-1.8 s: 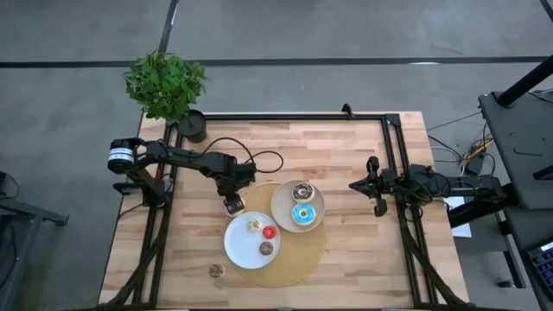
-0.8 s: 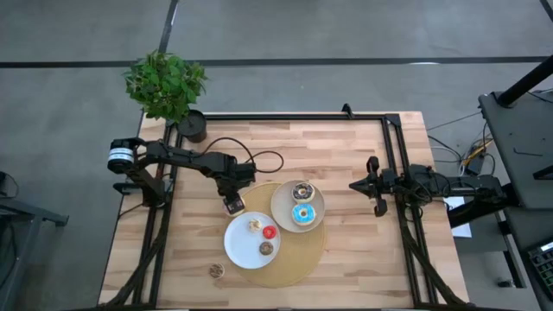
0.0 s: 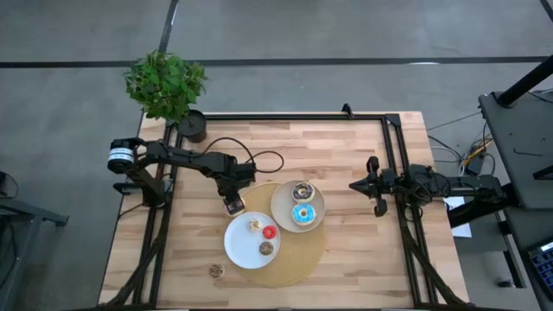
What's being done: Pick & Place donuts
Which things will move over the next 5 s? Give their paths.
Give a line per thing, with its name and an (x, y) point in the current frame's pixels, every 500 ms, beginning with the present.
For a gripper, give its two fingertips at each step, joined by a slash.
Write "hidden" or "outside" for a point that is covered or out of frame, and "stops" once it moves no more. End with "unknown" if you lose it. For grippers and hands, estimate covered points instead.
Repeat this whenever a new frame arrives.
large pink frosted donut: (234, 206) (235, 204) (238, 202) (253, 196) (266, 197) (276, 200) (279, 198) (288, 198) (288, 205) (286, 207) (283, 207)
robot's left gripper: (235, 198)/(236, 201) (234, 199)/(236, 202) (237, 193)/(238, 197) (252, 187)/(253, 191) (266, 188)/(267, 191) (274, 189)/(275, 193) (275, 190)/(277, 193) (284, 191)/(286, 193) (284, 199)/(287, 201) (282, 201)/(285, 203) (280, 199)/(282, 202)

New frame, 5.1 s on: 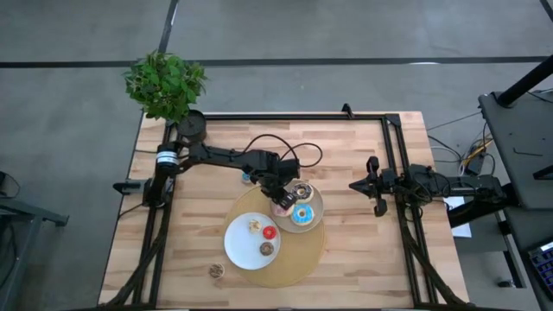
robot's left gripper: (280, 199)/(282, 201) (280, 198)/(282, 201) (279, 197)/(284, 202) (282, 197)/(287, 203) (279, 196)/(283, 202) (273, 192)/(276, 199) (265, 191)/(267, 198) (253, 188)/(254, 196) (238, 184)/(239, 192) (235, 175)/(236, 187) (241, 168)/(242, 181)

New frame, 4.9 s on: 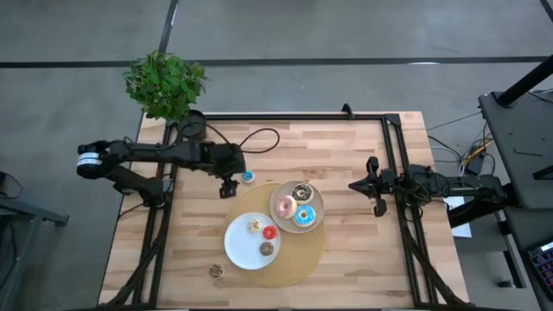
small blue frosted donut: (248, 176) (248, 176) (248, 176) (248, 176) (248, 176) (248, 176) (248, 176) (249, 176) (252, 174) (252, 177) (252, 187)
robot's left gripper: (239, 168)/(240, 182) (245, 163)/(246, 176) (246, 168)/(246, 180) (249, 168)/(249, 180) (251, 170)/(251, 182) (251, 171)/(252, 183) (251, 171)/(252, 181) (251, 172)/(252, 181) (256, 167)/(256, 177) (254, 171)/(254, 181) (256, 179)/(255, 189)

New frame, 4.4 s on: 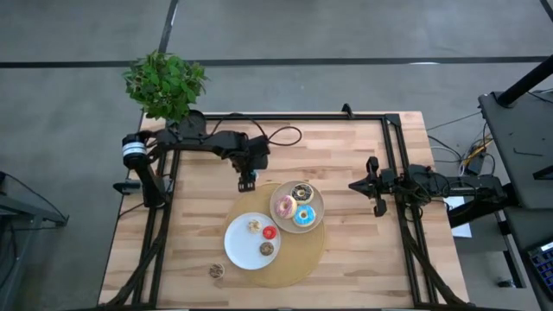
small blue frosted donut: (251, 175) (252, 185) (253, 195) (250, 208) (244, 222) (239, 230) stops
robot's left gripper: (254, 170)/(254, 179) (256, 178)/(255, 187) (256, 188)/(254, 198) (255, 200)/(252, 210) (252, 217)/(247, 227) (246, 231)/(241, 242) (243, 230)/(239, 240) stops

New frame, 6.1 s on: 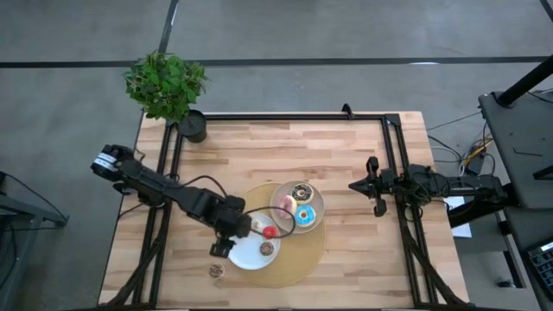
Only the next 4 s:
robot's left gripper: (242, 227)/(237, 242) (232, 252)/(223, 268) (219, 267)/(209, 283) (210, 267)/(199, 281) (212, 275)/(201, 290) (215, 273)/(205, 287) (221, 268)/(212, 283) stops

